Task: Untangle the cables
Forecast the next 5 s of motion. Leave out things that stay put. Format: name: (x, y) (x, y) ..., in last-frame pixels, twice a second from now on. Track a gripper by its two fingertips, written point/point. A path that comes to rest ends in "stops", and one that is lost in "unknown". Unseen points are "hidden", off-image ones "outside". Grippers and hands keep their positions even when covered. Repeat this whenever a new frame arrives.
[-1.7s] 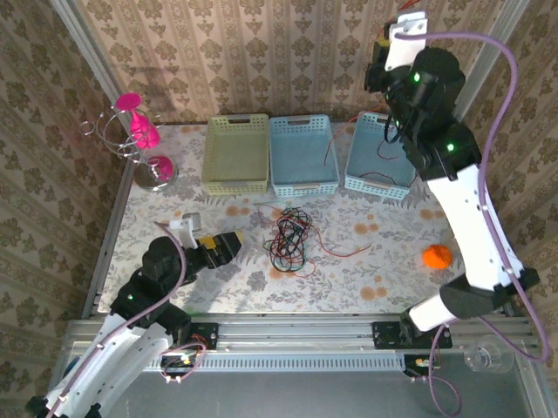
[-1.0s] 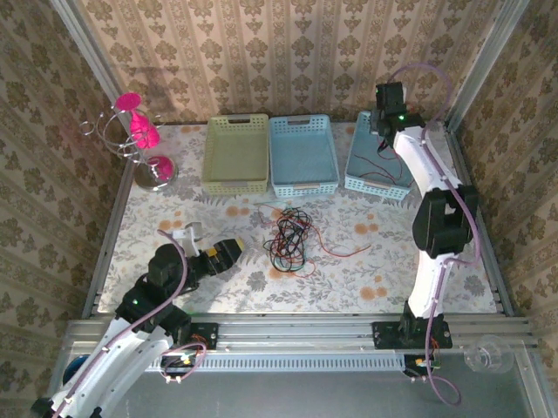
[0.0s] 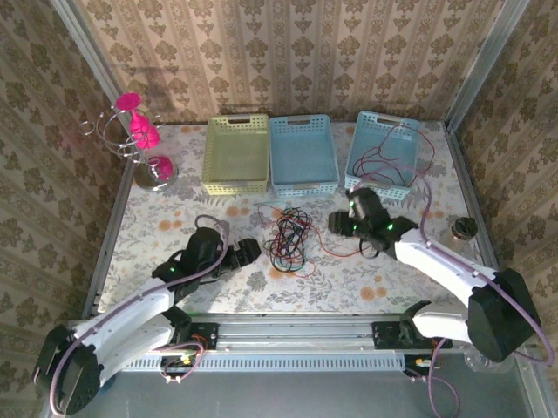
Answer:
black cable: (291, 235) (291, 235) (291, 234) (294, 227) (299, 209) (303, 178) (310, 142) (320, 125) (325, 120) (331, 115) (349, 125)
robot's left gripper: (238, 256)/(258, 247) (261, 246)/(279, 241) (269, 244)/(270, 244) (264, 252)/(264, 252) (260, 254)/(260, 254) (257, 257)/(257, 256) (255, 254)/(255, 253) (252, 256)/(253, 256) (246, 256)/(255, 254) (265, 181)/(294, 196) (295, 166)/(311, 177)
robot's right gripper: (334, 218)/(350, 218) (303, 237)/(317, 236) (299, 239)/(300, 239) (308, 214)/(309, 214) (322, 174)/(322, 174) (319, 116)/(319, 115) (338, 45)/(339, 44) outside (418, 34)/(419, 34) (378, 54)/(379, 54) (397, 73)/(398, 73)

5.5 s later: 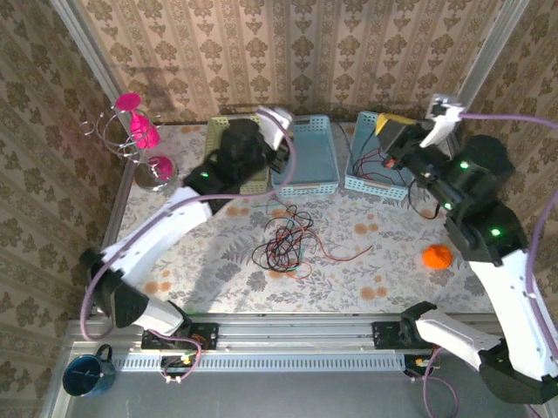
black cable: (336, 150) (296, 152) (297, 129) (301, 127) (307, 153) (308, 158) stops
robot's left gripper: (289, 135)/(290, 136) (273, 85)/(274, 86) (285, 66)/(287, 66) (287, 60)/(288, 60) (295, 126)/(300, 126) (274, 137)/(293, 138) (254, 114)/(278, 114) (223, 189)/(250, 192) (218, 239)/(238, 235) (244, 257)/(264, 256) (256, 255)/(259, 255)
robot's right gripper: (384, 114)/(385, 114) (331, 147)/(342, 149) (336, 169)/(351, 175) (349, 209)/(366, 215) (355, 214)/(372, 219) (356, 219)/(374, 223) (355, 218)/(375, 222) (359, 224)/(379, 232) (342, 232)/(349, 233) (303, 244)/(317, 244) (307, 239)/(307, 239)

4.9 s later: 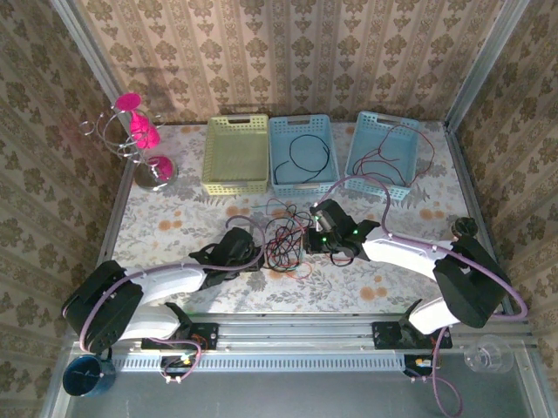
thin black cable: (287, 233) (287, 233) (286, 234) (286, 236) (284, 239) (284, 240) (284, 240) (284, 240) (282, 237) (277, 231) (274, 226)
long red cable: (313, 244) (313, 246) (313, 248) (313, 251) (313, 253) (313, 253) (313, 253) (313, 253) (310, 248) (306, 242) (303, 236)
thin orange-red cable: (289, 243) (289, 243) (289, 244) (288, 246) (288, 250) (288, 251) (288, 251) (288, 250) (286, 242) (283, 229) (282, 219)
robot's left gripper: (254, 255)/(261, 255) (257, 251)/(258, 251) (259, 235)/(260, 235) (245, 236)/(263, 235) (251, 249)/(263, 248) (257, 248)/(258, 248) (249, 250)/(249, 249) (247, 252)/(248, 252) (247, 254)/(269, 252) (253, 251)/(261, 250) (251, 244)/(251, 244)
robot's right gripper: (306, 241)/(308, 240) (307, 227)/(308, 227) (296, 235)/(309, 232) (290, 236)/(304, 232) (277, 225)/(291, 219) (274, 216)/(284, 207) (272, 216)/(278, 210) (278, 215)/(279, 215) (273, 196)/(274, 195) (279, 197)/(280, 197) (298, 193)/(300, 192)

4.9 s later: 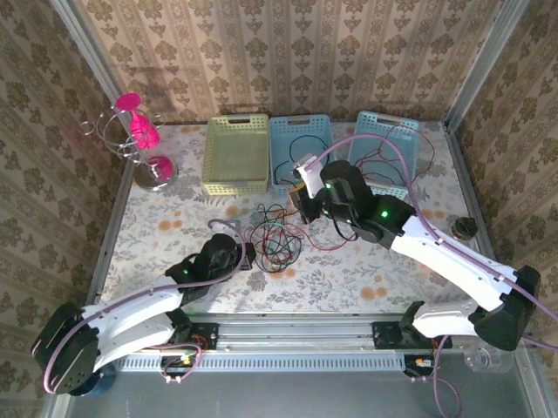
black cable: (277, 239) (276, 237) (274, 237) (273, 237) (273, 237) (271, 232) (270, 225) (282, 167) (288, 173) (294, 169) (296, 168)
thin orange-red cable: (281, 219) (284, 219) (280, 232) (274, 245) (269, 258) (273, 255) (274, 255) (289, 248) stops
robot's left gripper: (253, 246)/(253, 246) (255, 231)/(256, 231) (262, 224)/(263, 224) (261, 222)/(261, 222) (257, 225)/(258, 225) (255, 228)/(256, 228) (241, 228)/(256, 228) (227, 241)/(245, 237) (237, 241)/(258, 240) (253, 222)/(279, 236) (286, 204)/(311, 225)
robot's right gripper: (293, 190)/(295, 189) (301, 203)/(319, 195) (277, 238)/(289, 222) (265, 235)/(266, 234) (265, 238)/(274, 223) (259, 230)/(259, 229) (272, 209)/(273, 208) (294, 139)/(295, 138) (293, 154)/(294, 153) (304, 142)/(305, 142) (300, 145)/(301, 144)

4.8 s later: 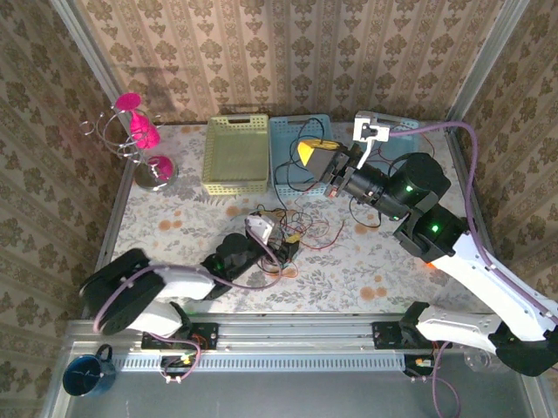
black cable: (294, 170) (300, 165) (318, 156) (343, 147) (365, 138) (366, 134) (362, 131) (355, 131) (331, 142) (307, 153) (302, 156)
robot's left gripper: (273, 215)/(298, 234) (295, 190)/(313, 202) (284, 215)/(285, 216) (264, 220)/(265, 220) (248, 223)/(255, 225) (272, 190)/(298, 211) (321, 202)/(337, 226) (291, 227)/(292, 227) (262, 218)/(280, 228) (223, 207)/(250, 214) (214, 225)/(240, 227)
robot's right gripper: (302, 142)/(303, 142) (303, 146)/(303, 146) (334, 128)/(335, 127) (378, 102)/(379, 101) (414, 86)/(415, 86) (388, 89)/(389, 89) (383, 90)/(384, 90) (398, 83)/(399, 83) (356, 76)/(357, 77) (302, 110)/(305, 111) (306, 152)/(322, 154)

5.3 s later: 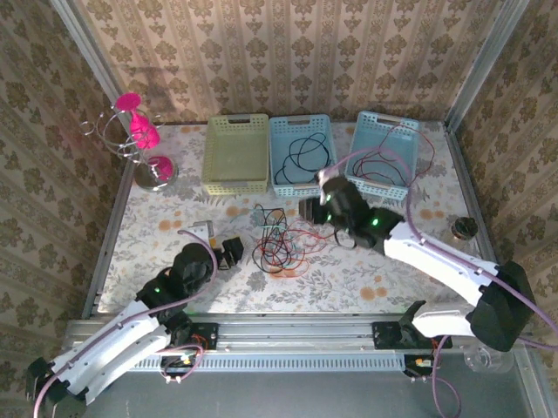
thin black cable: (272, 225) (272, 225) (272, 225) (272, 225) (267, 218) (266, 152) (263, 136) (264, 124) (279, 127) (272, 125) (248, 124)
long red cable: (300, 239) (300, 239) (300, 239) (300, 239) (300, 239) (300, 239) (300, 239) (300, 239) (300, 239) (285, 246) (294, 245)
thin orange-red cable: (289, 256) (289, 256) (289, 256) (289, 256) (289, 256) (283, 254) (283, 254) (282, 252) (277, 239) (265, 178) (269, 179)
robot's left gripper: (215, 240)/(237, 238) (214, 256)/(234, 250) (216, 263)/(235, 256) (216, 261)/(236, 254) (215, 260)/(234, 253) (219, 239)/(239, 235) (251, 205)/(277, 213) (287, 195)/(293, 199) (271, 175)/(272, 176) (258, 127)/(258, 128) (263, 122)/(263, 123)
robot's right gripper: (304, 200)/(316, 198) (284, 240)/(297, 233) (278, 236)/(292, 228) (265, 232)/(277, 223) (263, 204)/(264, 203) (275, 136)/(276, 135) (273, 97)/(274, 96) (268, 103)/(269, 102) (299, 104)/(300, 103) (308, 121)/(330, 115) (304, 183)/(325, 171)

